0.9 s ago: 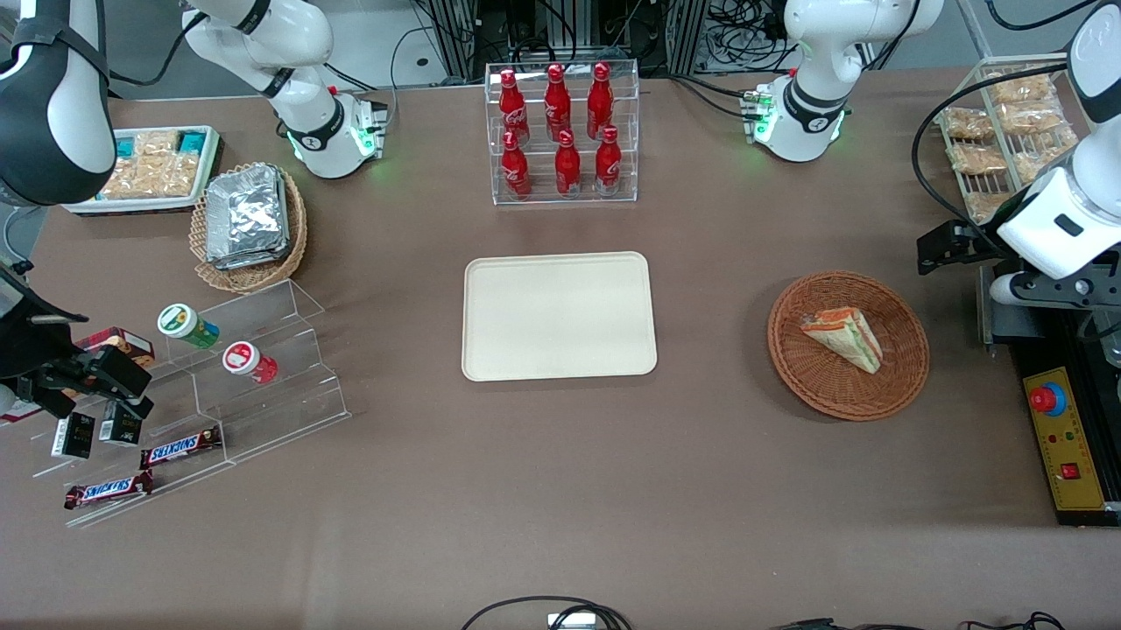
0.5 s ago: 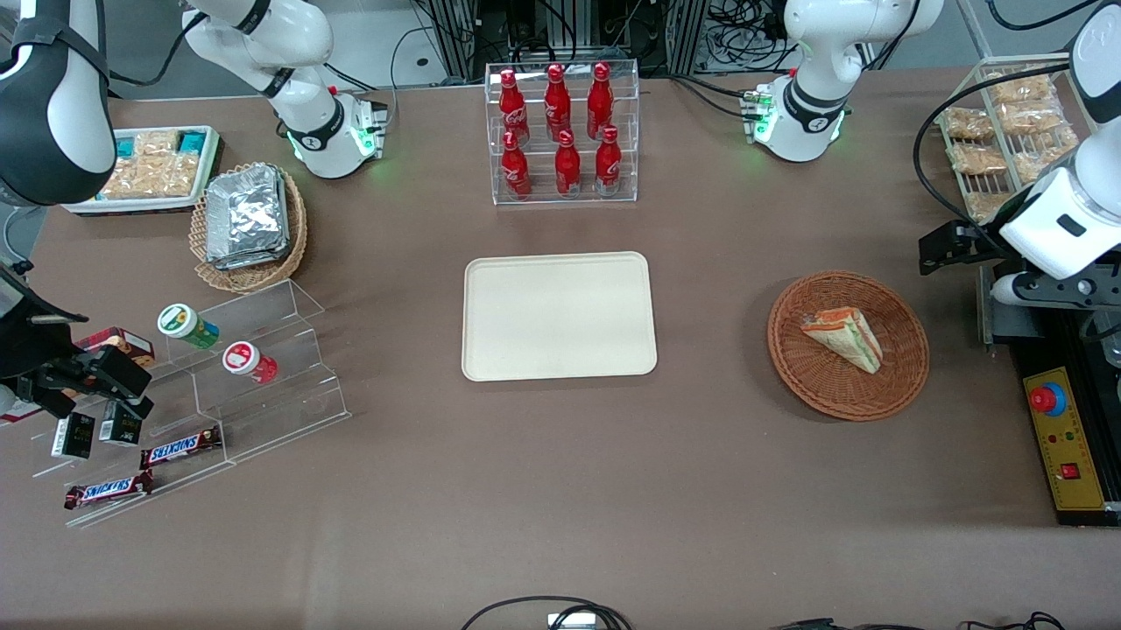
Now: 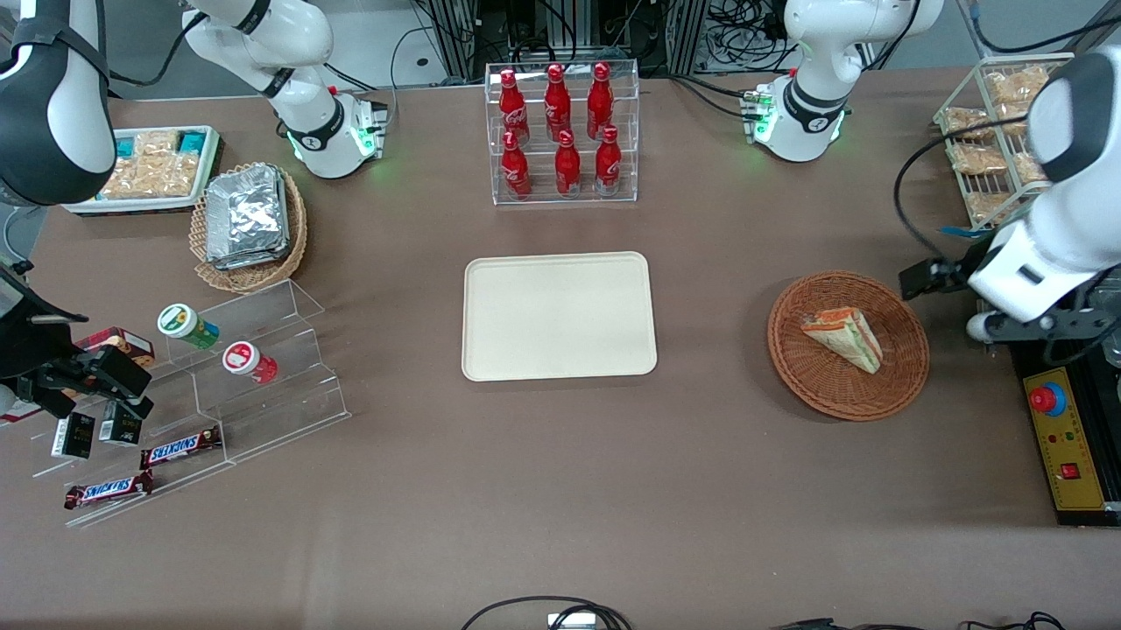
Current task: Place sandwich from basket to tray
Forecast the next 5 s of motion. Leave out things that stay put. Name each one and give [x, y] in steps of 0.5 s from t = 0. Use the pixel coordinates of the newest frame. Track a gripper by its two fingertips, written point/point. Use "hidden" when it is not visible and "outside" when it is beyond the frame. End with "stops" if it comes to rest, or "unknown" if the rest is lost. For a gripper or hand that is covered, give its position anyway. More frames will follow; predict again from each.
wrapped triangular sandwich: [844, 336] [844, 336] [844, 336] [844, 336] [844, 336] [844, 336] [845, 336] [857, 334] [777, 332] [712, 319] [652, 307]
gripper: [907, 293]/[973, 291] [867, 327]/[919, 308] [849, 341]/[884, 310] [841, 338]/[869, 305] [842, 346]/[864, 312] [838, 344]/[854, 318] [842, 341]/[849, 330] [855, 331]/[861, 324] [770, 322]/[779, 318] [689, 302]/[699, 301] [644, 290]/[654, 289]

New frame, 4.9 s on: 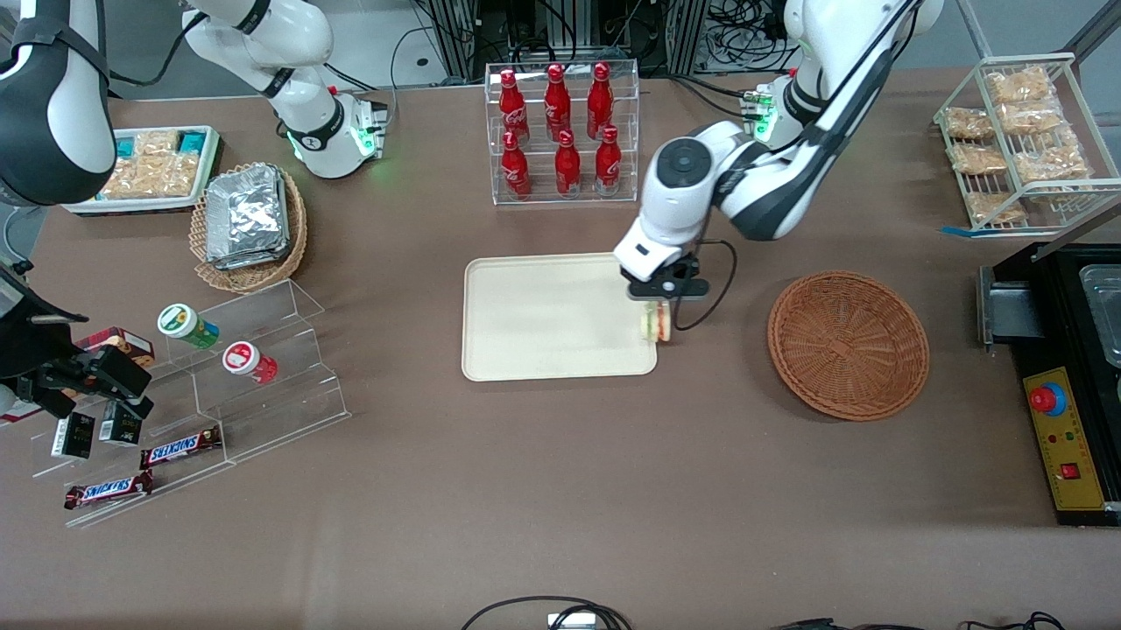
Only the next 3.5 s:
wrapped triangular sandwich: [657, 308] [621, 301] [615, 299] hidden [615, 299] stops
gripper: [650, 290]/[660, 290] [615, 289]/[624, 289] [603, 289]/[624, 289] [599, 305]/[644, 301] [640, 349]/[688, 331] [695, 372]/[744, 343] [764, 368]/[818, 341] [870, 319]/[938, 304]

